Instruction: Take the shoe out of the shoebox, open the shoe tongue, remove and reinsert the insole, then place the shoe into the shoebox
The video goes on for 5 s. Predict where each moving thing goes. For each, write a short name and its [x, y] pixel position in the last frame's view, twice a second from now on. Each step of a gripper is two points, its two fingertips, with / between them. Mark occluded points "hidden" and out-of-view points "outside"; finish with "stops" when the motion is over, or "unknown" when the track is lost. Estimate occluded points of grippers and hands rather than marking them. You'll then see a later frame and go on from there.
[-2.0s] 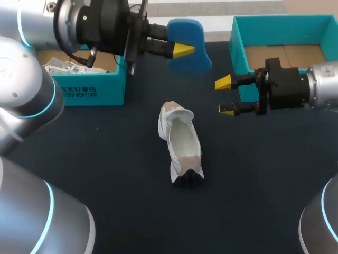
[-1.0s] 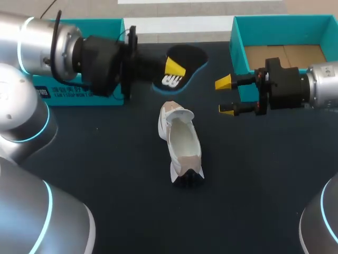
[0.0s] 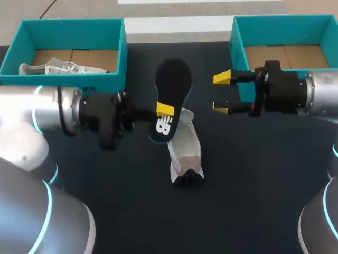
black and blue insole: [170, 99] [183, 104] [196, 109] [198, 107] [200, 109] [200, 110] [197, 111] [194, 112] [192, 113] [190, 114] [189, 115]
robot's left gripper: [173, 114]/[173, 115] [188, 121]/[188, 122] [201, 123]/[201, 124] [203, 123]/[203, 125] [187, 109]/[187, 127] [179, 87]/[168, 110] [185, 89]/[165, 108] [189, 90]/[165, 108] [200, 87]/[168, 95] [202, 88]/[167, 93] [205, 88]/[168, 92]
robot's right gripper: [213, 84]/[213, 106] [202, 83]/[204, 104] [199, 92]/[200, 98] [199, 96]/[199, 97] [202, 99]/[202, 100] [201, 102]/[201, 103] [199, 101]/[199, 102] [196, 103]/[196, 104] [193, 105]/[193, 106] [190, 105]/[190, 106] [190, 106]/[190, 107]

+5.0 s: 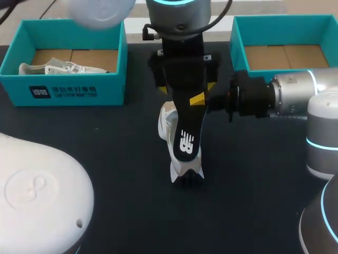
black and blue insole: [189, 115] [188, 116] [188, 117] [189, 116] [191, 114] [192, 113] [187, 112] [181, 113] [180, 114] [178, 116] [173, 119]
robot's left gripper: [205, 88]/[168, 92] [207, 87]/[170, 92] [204, 82]/[169, 92] [184, 81]/[153, 97] [166, 84]/[142, 104] [160, 85]/[144, 109] [163, 85]/[156, 110] [174, 87]/[173, 101] [185, 90]/[185, 97] [188, 95]/[188, 96] [180, 98]/[180, 100]
robot's right gripper: [190, 106]/[190, 107] [189, 106]/[189, 107] [188, 107]/[189, 108] [189, 106]/[190, 107] [192, 105]/[192, 106] [194, 102]/[194, 103] [189, 101]/[189, 102] [181, 103]/[181, 104] [181, 104]/[181, 105] [182, 104]/[182, 105] [194, 99]/[196, 115]

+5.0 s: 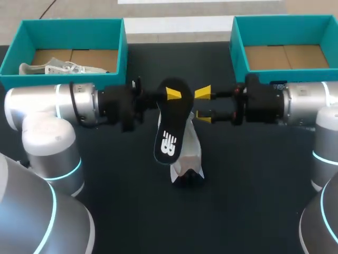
black and blue insole: [173, 119] [162, 128] [162, 130] [161, 133] [161, 133] [161, 133] [161, 133] [161, 133] [161, 133] [161, 134] [154, 129]
robot's left gripper: [180, 98]/[180, 100] [171, 107]/[171, 109] [170, 111]/[170, 113] [170, 111]/[170, 113] [170, 111]/[170, 113] [170, 111]/[170, 113] [170, 111]/[170, 113] [170, 111]/[170, 113] [170, 111]/[169, 113] [170, 111]/[170, 113] [166, 118]/[166, 120]
robot's right gripper: [194, 99]/[196, 115] [212, 101]/[214, 120] [217, 101]/[223, 121] [210, 98]/[219, 110] [210, 107]/[218, 103] [212, 114]/[215, 96] [218, 127]/[216, 99] [217, 141]/[214, 115] [213, 142]/[211, 117] stops

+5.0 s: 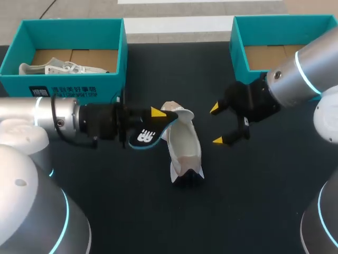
black and blue insole: [154, 129] [161, 138] [165, 143] [169, 148] [172, 150] [174, 150] [178, 150] [183, 153] stops
robot's left gripper: [166, 118]/[166, 120] [175, 130]/[175, 132] [181, 139]/[181, 141] [183, 138]/[183, 141] [185, 143]/[185, 145] [185, 142]/[185, 144] [187, 143]/[187, 145] [190, 148]/[190, 150] [191, 147]/[191, 149] [189, 145]/[189, 147] [192, 137]/[192, 148]
robot's right gripper: [215, 143]/[213, 117] [219, 150]/[214, 122] [217, 154]/[212, 126] [216, 155]/[212, 127] [210, 153]/[206, 126] [207, 155]/[203, 129] stops

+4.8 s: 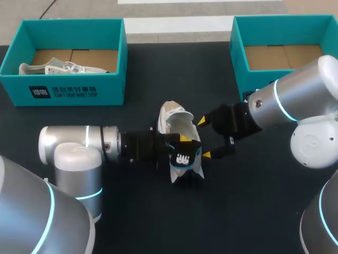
black and blue insole: [185, 152] [184, 153] [184, 152] [184, 153] [184, 150] [183, 146] [184, 146] [184, 144] [183, 141] stops
robot's left gripper: [191, 143]/[191, 147] [192, 136]/[191, 148] [191, 137]/[191, 149] [186, 141]/[185, 152] [185, 148]/[185, 150] [181, 146]/[181, 148] [185, 142]/[185, 148] [184, 141]/[184, 152] [184, 150]/[184, 152] [184, 146]/[184, 148] [186, 144]/[187, 149]

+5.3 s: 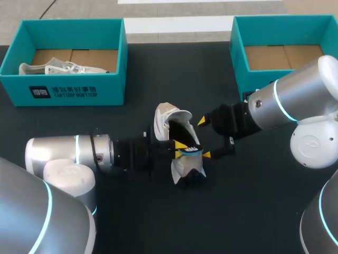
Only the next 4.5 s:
robot's left gripper: [186, 149]/[186, 151] [186, 145]/[186, 146] [186, 141]/[187, 147] [186, 148]/[186, 149] [182, 145]/[182, 146] [186, 141]/[185, 150] [184, 148]/[184, 149] [182, 146]/[181, 152] [181, 130]/[178, 150] [179, 113]/[175, 129]

